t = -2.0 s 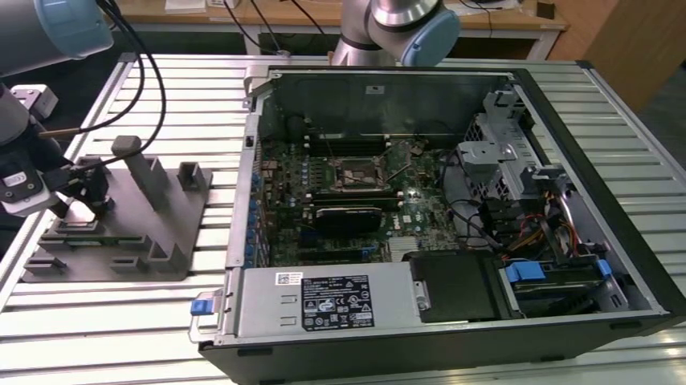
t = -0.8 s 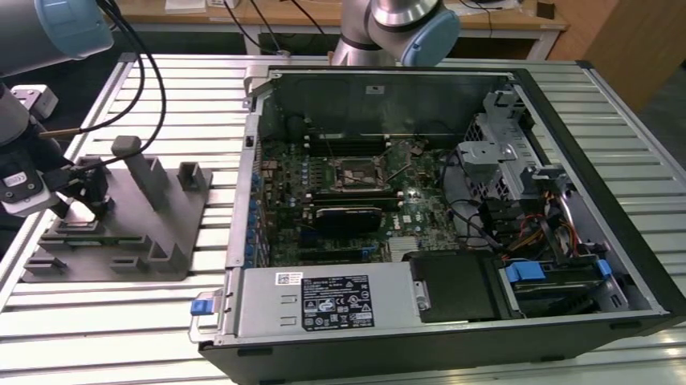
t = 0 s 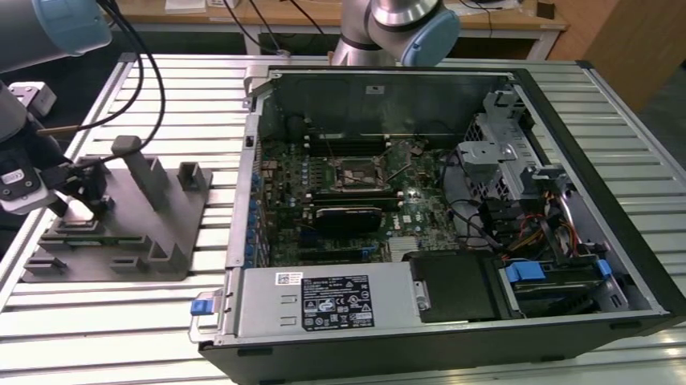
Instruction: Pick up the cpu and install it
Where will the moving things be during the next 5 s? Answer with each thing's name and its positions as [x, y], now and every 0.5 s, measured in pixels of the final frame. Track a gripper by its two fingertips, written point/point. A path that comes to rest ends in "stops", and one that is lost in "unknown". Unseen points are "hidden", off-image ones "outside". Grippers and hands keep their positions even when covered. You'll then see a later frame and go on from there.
silver square CPU: [78, 211] [77, 209] [76, 208] [75, 206] [73, 205] [72, 204] [71, 202] [70, 201] [68, 200] stops
gripper: [99, 209]/[69, 211] [98, 208]/[67, 209] [96, 206]/[66, 208] [96, 205]/[65, 207] [95, 205]/[64, 206] [94, 204]/[63, 205] [93, 203]/[62, 204] [92, 202]/[61, 203] [91, 200]/[60, 202] stops

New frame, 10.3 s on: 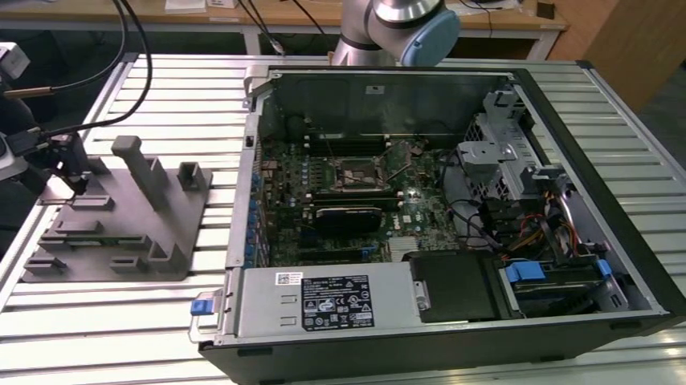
silver square CPU: [57, 189] [56, 188] [54, 186] [51, 184] [48, 182] [46, 180] [43, 177] [41, 174] [38, 171] [35, 168] [31, 165]
gripper: [81, 188]/[48, 190] [80, 187]/[47, 188] [78, 185]/[45, 187] [76, 183]/[43, 184] [74, 180]/[40, 182] [72, 178]/[37, 179] [69, 175]/[35, 176] [67, 172]/[32, 174] [65, 169]/[29, 171] [62, 166]/[26, 168] [59, 163]/[23, 164]

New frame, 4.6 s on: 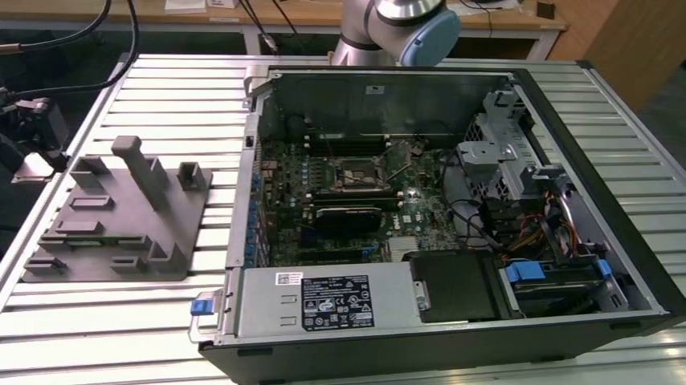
silver square CPU: [34, 168] [30, 164] [27, 161] [24, 157] [19, 152] [15, 148] [11, 142] [6, 136] [2, 130] [0, 125] [0, 122]
gripper: [61, 166]/[26, 167] [59, 162]/[23, 164] [56, 159]/[19, 160] [52, 155]/[15, 156] [48, 150]/[11, 151] [44, 146]/[6, 147] [40, 140]/[1, 142] [35, 134]/outside [30, 128]/outside [26, 124]/outside [23, 121]/outside

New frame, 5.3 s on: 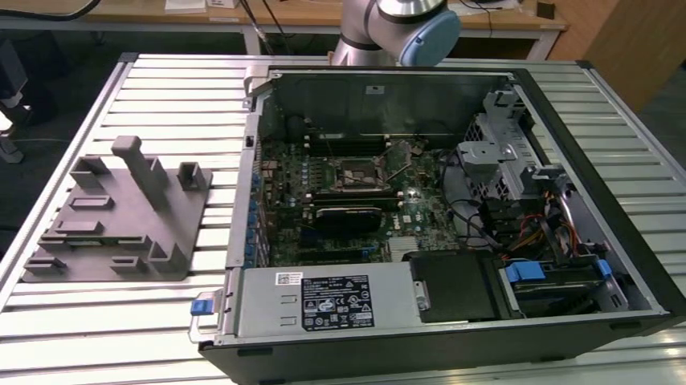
gripper: [23, 120]/outside [19, 116]/outside [16, 112]/outside [13, 109]/outside [11, 106]/outside [8, 103]/outside [6, 100]/outside [3, 97]/outside [1, 94]/outside outside outside

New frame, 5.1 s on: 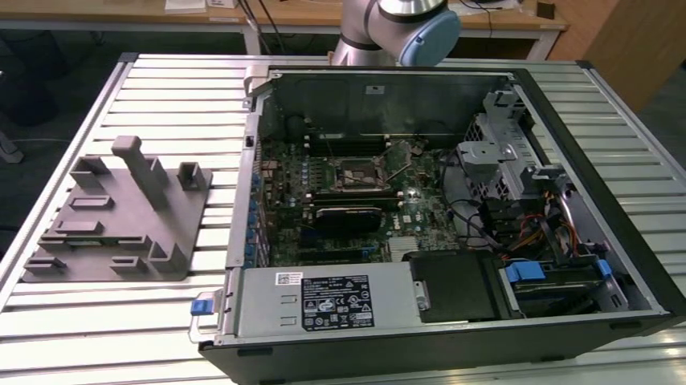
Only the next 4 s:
gripper: outside outside outside outside outside [2, 76]/outside [11, 75]/outside [19, 75]/outside [28, 75]/outside

